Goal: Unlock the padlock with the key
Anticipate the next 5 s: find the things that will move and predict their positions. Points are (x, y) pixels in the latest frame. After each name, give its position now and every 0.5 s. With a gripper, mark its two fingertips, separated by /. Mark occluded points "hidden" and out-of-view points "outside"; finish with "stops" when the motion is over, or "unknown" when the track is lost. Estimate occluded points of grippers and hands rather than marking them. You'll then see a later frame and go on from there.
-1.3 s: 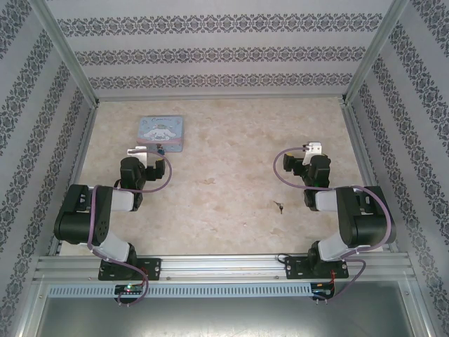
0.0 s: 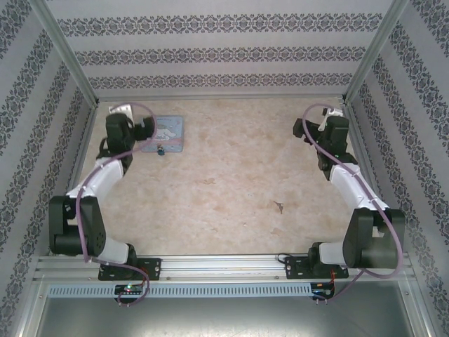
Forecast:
blue cartoon tin box: (161, 133) (176, 142) (192, 151) (213, 164) (226, 172) (227, 173) (224, 170) (221, 166) stops
small blue padlock: (161, 150) (174, 159) (188, 167) (208, 181) (221, 190) (222, 191) (221, 188) stops
robot's left gripper: (123, 123)/(148, 120) (126, 116)/(146, 108) (150, 125)/(165, 115) (194, 152)/(209, 146) (187, 161)/(206, 155) (194, 165)/(212, 159) (200, 167)/(217, 161) (199, 166)/(217, 159) (196, 159)/(214, 152) (191, 157)/(209, 151) (202, 163)/(220, 157)
robot's right gripper: (300, 122)/(323, 130) (283, 138)/(300, 150) (272, 149)/(290, 160) (252, 148)/(269, 157) (241, 166)/(258, 171) (243, 171)/(256, 177) (237, 161)/(246, 166) (234, 155)/(244, 160) (253, 137)/(271, 148) (267, 178)/(284, 183) (265, 196)/(282, 199)

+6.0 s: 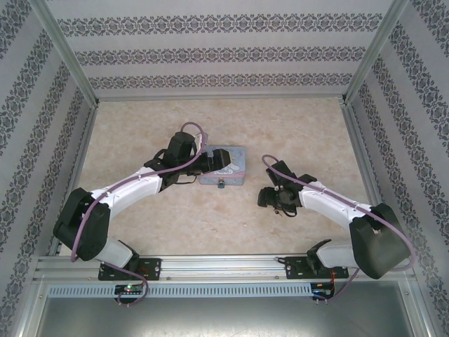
small keys on a ring: (279, 206) (279, 206) hidden hidden hidden (251, 198) (243, 182) (236, 169) stops
robot's left gripper: (213, 165)/(230, 160) (214, 166)/(231, 161) (215, 166)/(232, 160) (215, 166)/(232, 160) (215, 166)/(232, 160) (213, 169)/(231, 164) (224, 169)/(232, 163) (230, 162)/(234, 158) stops
robot's right gripper: (263, 202)/(281, 206) (268, 209)/(282, 210) (272, 209)/(281, 211) (274, 209)/(275, 209) (265, 205)/(266, 205) (256, 200)/(257, 200) (244, 182)/(244, 182) (236, 168)/(237, 168) stops

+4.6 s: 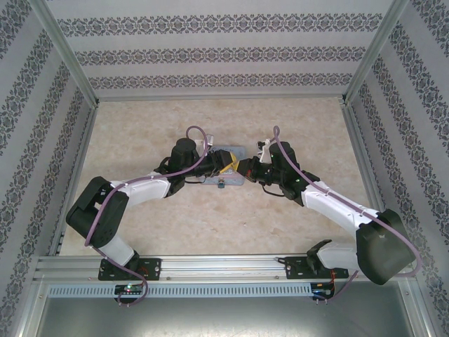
small keys on a ring: (235, 168) (235, 168) (235, 162) (235, 150) (234, 141) (233, 140) (232, 140) (232, 140) (232, 140) (230, 141) (231, 146)
robot's left gripper: (233, 163)/(236, 159) (234, 162)/(234, 162) (236, 156)/(236, 156) (235, 142)/(235, 142) (234, 133)/(234, 133) (233, 131)/(233, 131) (232, 132)/(232, 132) (232, 132)/(232, 132) (232, 133)/(232, 133) (230, 134)/(230, 134) (221, 135)/(226, 128)
robot's right gripper: (235, 168)/(236, 168) (235, 168)/(235, 168) (252, 148)/(263, 161) (247, 138)/(251, 144) (235, 136)/(237, 140) (233, 136)/(234, 138) (232, 137)/(233, 139) (232, 139)/(233, 141) stops

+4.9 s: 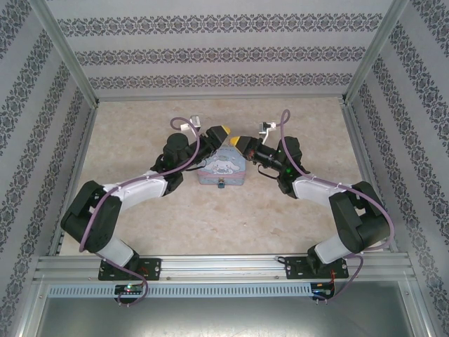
blue cartoon tin box: (222, 166) (222, 166) (222, 166) (222, 166) (223, 164) (224, 161) (226, 159) (228, 159) stops
small keys on a ring: (230, 143) (235, 155) (236, 163) (235, 166) (235, 166) (235, 164) stops
robot's left gripper: (225, 136)/(229, 130) (206, 153)/(221, 147) (206, 194)/(223, 195) (210, 191)/(226, 194) (217, 185)/(231, 188) (220, 181)/(234, 184) (217, 180)/(232, 185) (225, 179)/(240, 184) (229, 179)/(241, 180) (230, 178)/(239, 177) (230, 179)/(239, 177)
robot's right gripper: (232, 140)/(232, 140) (237, 148)/(237, 149) (237, 161)/(237, 161) (237, 165)/(237, 165) (236, 163)/(237, 163) stops

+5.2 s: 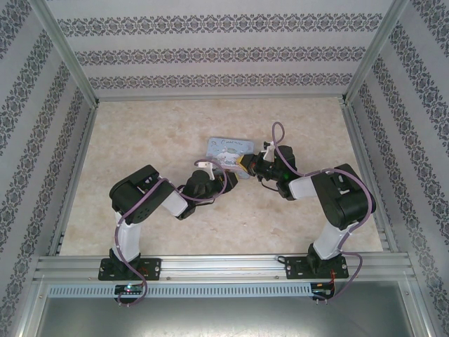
small keys on a ring: (236, 163) (236, 162) (237, 162) (239, 166) (240, 178) (239, 191) (238, 189) (237, 185) stops
robot's right gripper: (238, 160)/(238, 160) (238, 160)/(238, 160) (238, 160)/(238, 160) (239, 157)/(239, 157) (241, 179)/(241, 179) (241, 188)/(241, 188) (241, 188)/(241, 188) (239, 183)/(239, 184) stops

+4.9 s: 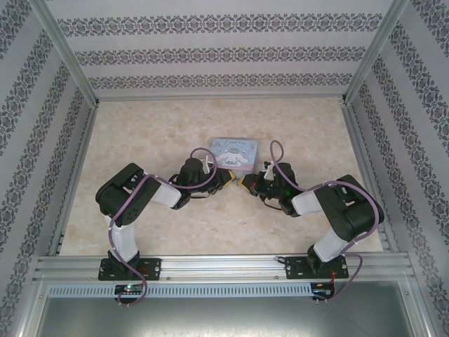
blue cartoon tin box: (234, 157) (234, 157) (234, 157) (234, 157) (233, 156) (233, 155) (232, 154) (230, 153) (230, 151) stops
small blue padlock: (233, 177) (233, 177) (233, 177) (233, 177) (233, 176) (232, 175) (231, 173) (231, 172) (231, 170) stops
small keys on a ring: (237, 183) (237, 181) (236, 181) (236, 181) (236, 180) (235, 179) (234, 177) (234, 175) (234, 172) stops
robot's left gripper: (233, 178)/(234, 177) (233, 177)/(233, 176) (232, 177)/(233, 176) (232, 177)/(233, 176) (232, 177)/(233, 176) (232, 175)/(232, 174) (232, 173)/(232, 172) (230, 171)/(231, 170) (230, 169)/(231, 168) stops
robot's right gripper: (240, 181)/(240, 181) (239, 180)/(239, 181) (239, 180)/(239, 181) (238, 180)/(239, 181) (238, 180)/(238, 181) (238, 178)/(238, 178) (239, 175)/(239, 175) (237, 173)/(237, 173) (238, 170)/(238, 170) stops

